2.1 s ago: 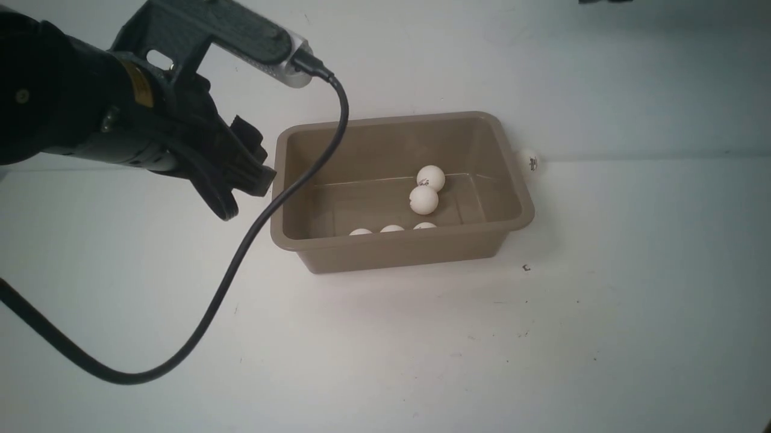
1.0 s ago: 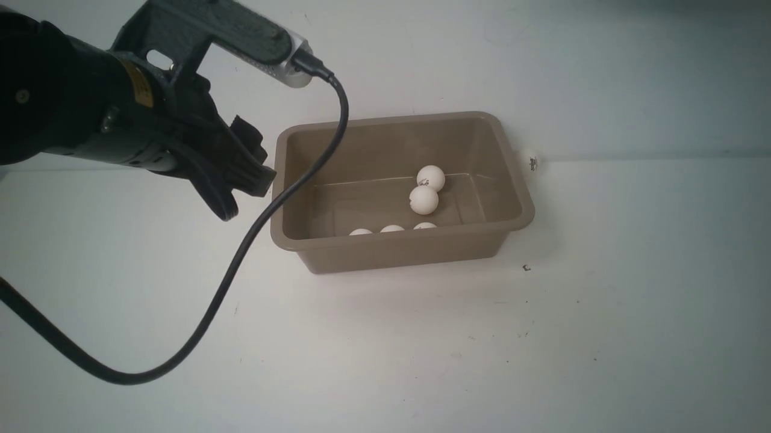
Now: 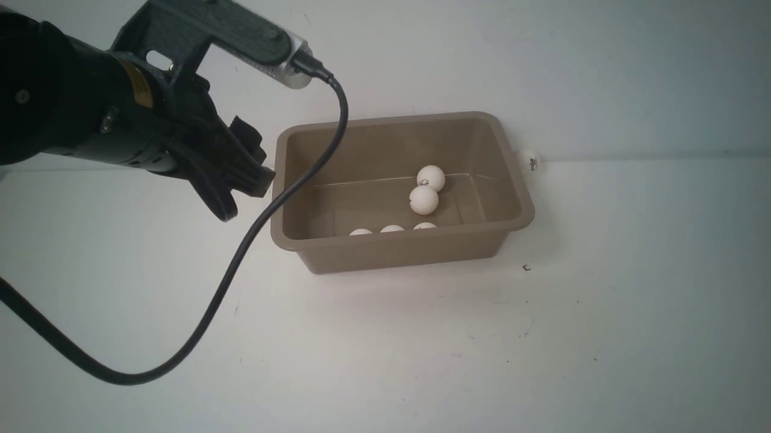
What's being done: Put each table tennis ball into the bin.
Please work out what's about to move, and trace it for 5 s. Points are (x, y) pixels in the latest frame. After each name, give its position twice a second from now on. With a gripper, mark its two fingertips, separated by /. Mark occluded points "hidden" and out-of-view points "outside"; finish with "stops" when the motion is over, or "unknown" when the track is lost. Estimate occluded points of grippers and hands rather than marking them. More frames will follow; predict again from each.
robot's right gripper: outside outside outside outside outside outside outside outside (577, 61)/(609, 57) outside outside

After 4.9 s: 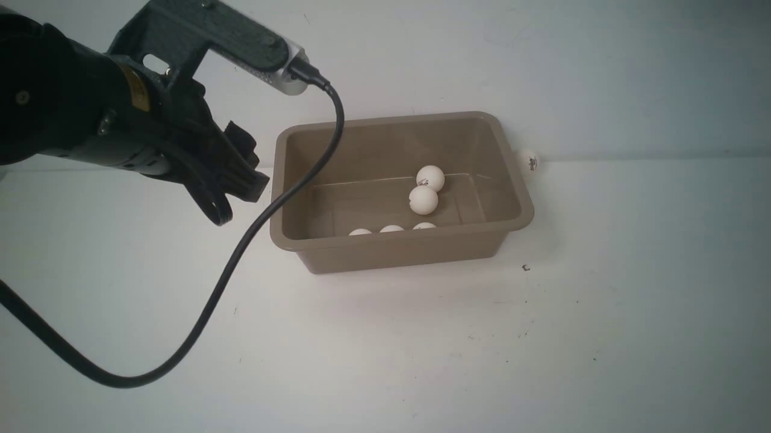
robot's left gripper: (208, 140)/(249, 166) (208, 140)/(249, 166) (208, 140)/(249, 166) (204, 136)/(245, 162) (210, 124)/(251, 150) (210, 123)/(251, 150) (210, 123)/(252, 149) (210, 123)/(252, 149) (207, 131)/(248, 157) stops
robot's right gripper: outside (644, 38)/(677, 39) (572, 80)/(604, 76) (563, 50)/(595, 44) outside outside outside (646, 47)/(667, 66) (586, 111)/(606, 127) (551, 135)/(573, 146) (535, 145)/(565, 156)

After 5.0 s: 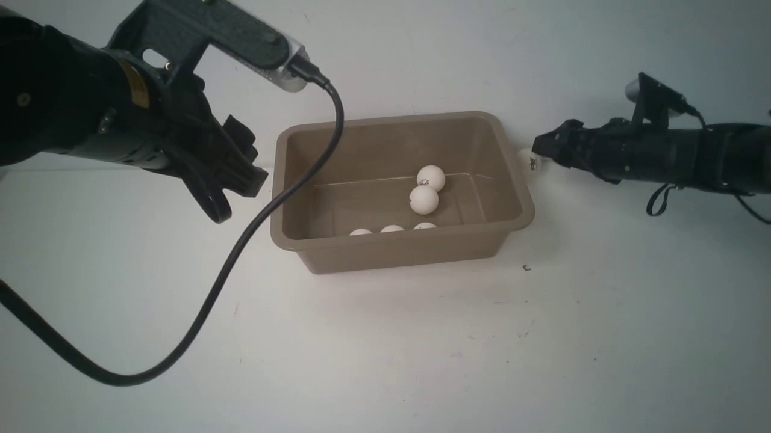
robot's left gripper: (206, 131)/(247, 158) (200, 143)/(242, 169) (197, 149)/(238, 176) stops
robot's right gripper: (535, 145)/(565, 156) (527, 143)/(555, 155) (529, 133)/(555, 150) (522, 137)/(548, 154) (523, 150)/(551, 166) (516, 160)/(544, 174) (515, 141)/(541, 156) (514, 147)/(540, 161) (514, 151)/(539, 165) (515, 152)/(539, 164) (521, 154)/(536, 162)

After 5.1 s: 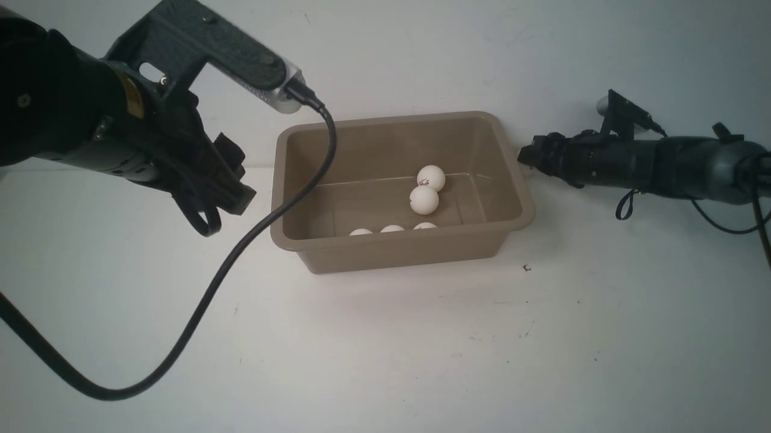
white table tennis ball: (528, 159) (526, 150) (495, 134) (469, 158) (430, 216) (396, 214) (374, 219) (371, 221) (372, 220) (374, 219) (379, 218)
white table tennis ball: (423, 200) (423, 200) (423, 200) (418, 199) (391, 194) (352, 195) (340, 214) (338, 225) (341, 220) (346, 213) (352, 211)
robot's right gripper: (521, 155)/(536, 162) (520, 147)/(536, 154) (515, 91)/(531, 94) (475, 141)/(490, 139) (542, 40)/(575, 25) outside outside outside outside outside outside

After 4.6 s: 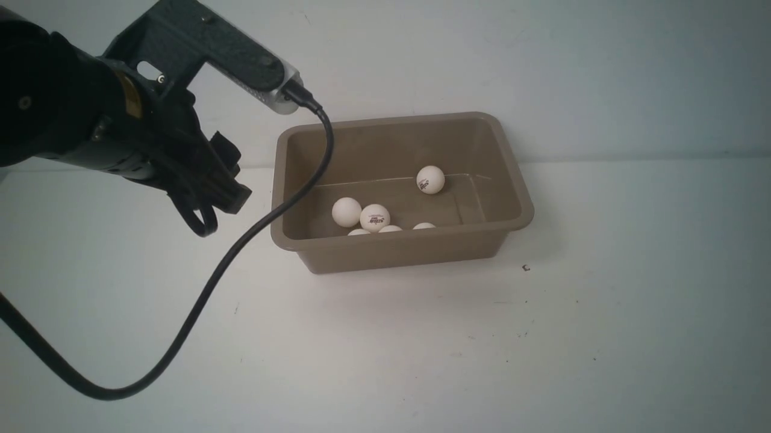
robot's right gripper: outside outside outside outside outside outside outside outside outside (764, 429)/outside (764, 429)/outside

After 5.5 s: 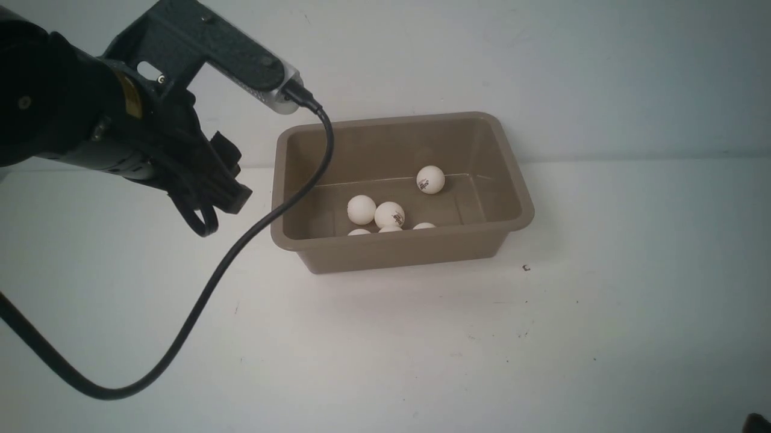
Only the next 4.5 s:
robot's left gripper: (189, 144)/(229, 173) (182, 129)/(225, 158) (38, 300)/(92, 311) outside/(55, 431) outside stops

